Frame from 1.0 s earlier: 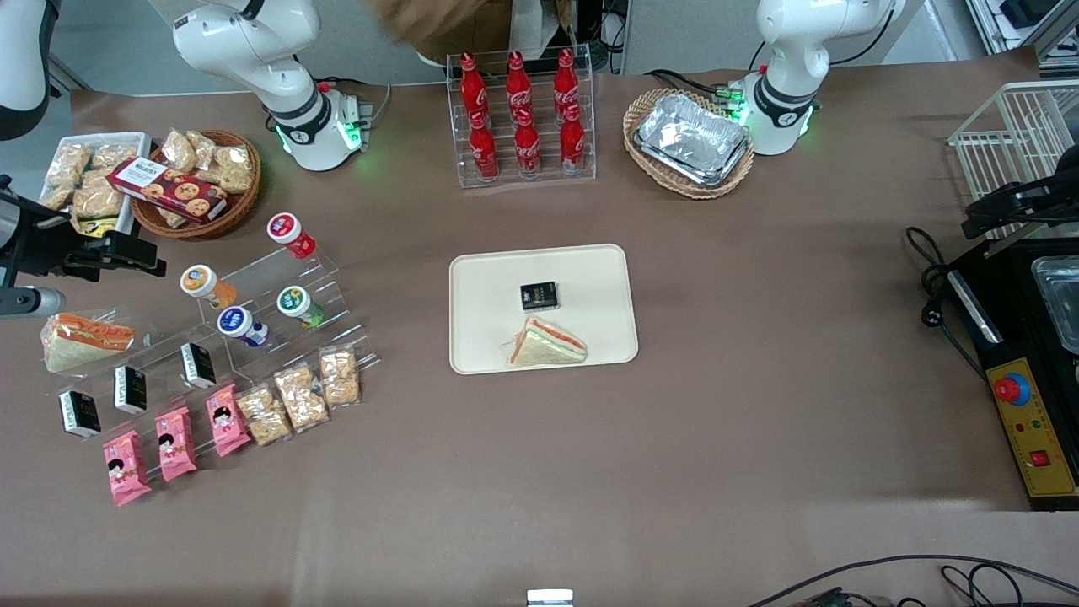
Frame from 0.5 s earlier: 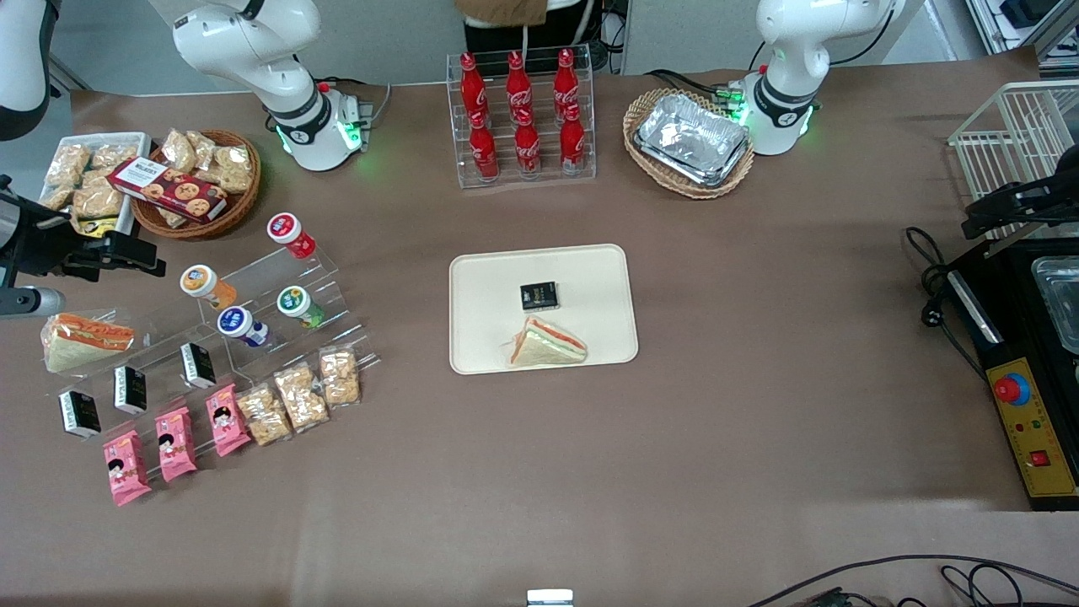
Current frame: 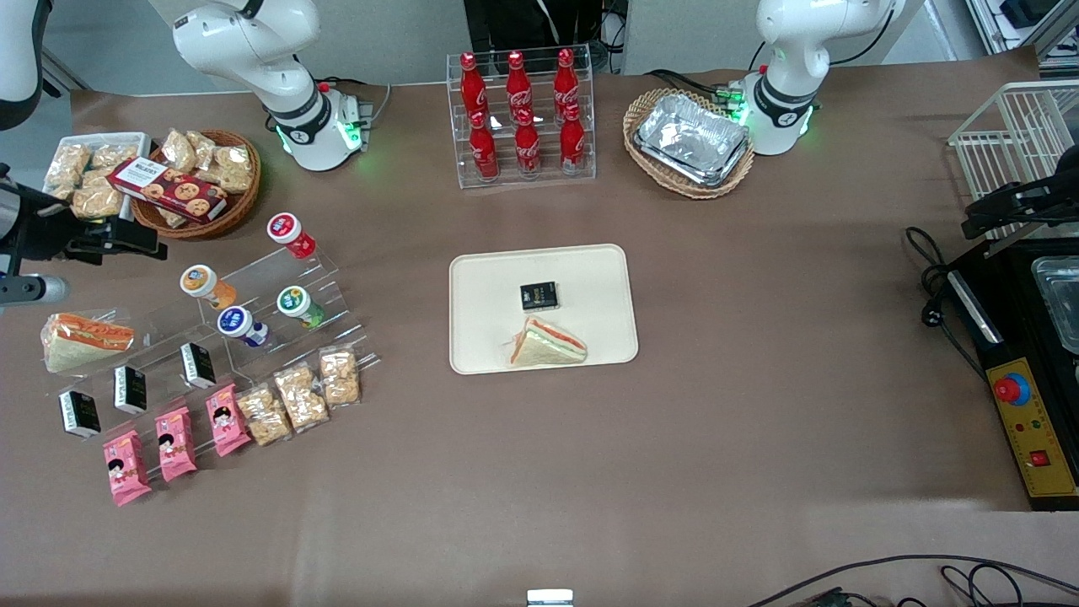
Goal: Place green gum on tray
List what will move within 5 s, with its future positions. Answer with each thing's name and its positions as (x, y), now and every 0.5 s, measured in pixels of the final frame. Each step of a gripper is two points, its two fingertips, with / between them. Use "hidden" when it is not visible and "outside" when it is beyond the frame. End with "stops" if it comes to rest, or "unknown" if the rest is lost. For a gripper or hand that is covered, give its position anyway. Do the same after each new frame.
green gum bottle: (300, 305) (300, 305) (300, 305) (300, 305) (300, 305) (300, 305) (299, 305) (266, 290) (233, 276) (224, 263) (315, 259)
gripper: (106, 258)/(164, 253) (178, 250)/(231, 246) (233, 272)/(282, 267) (260, 288)/(306, 284) (266, 301)/(312, 298) (278, 309)/(322, 306) (290, 314)/(316, 311) (277, 318)/(304, 313) (227, 296)/(258, 289) (184, 268)/(218, 261) (296, 256)/(330, 254)

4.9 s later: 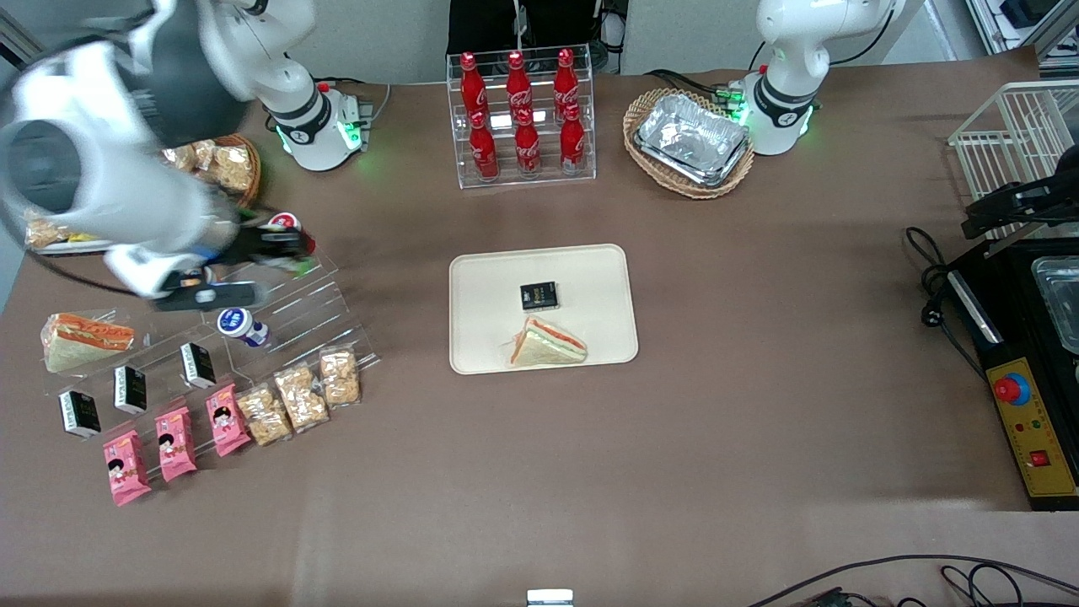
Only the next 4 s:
green gum bottle: (290, 258) (408, 263) hidden hidden hidden (479, 288) stops
gripper: (262, 259)/(297, 256) (395, 269)/(426, 269) (449, 281)/(476, 282) (468, 291)/(493, 291) (468, 289)/(502, 291) (440, 297)/(484, 297) (322, 312)/(370, 307) (216, 310)/(270, 305) (121, 296)/(179, 298)

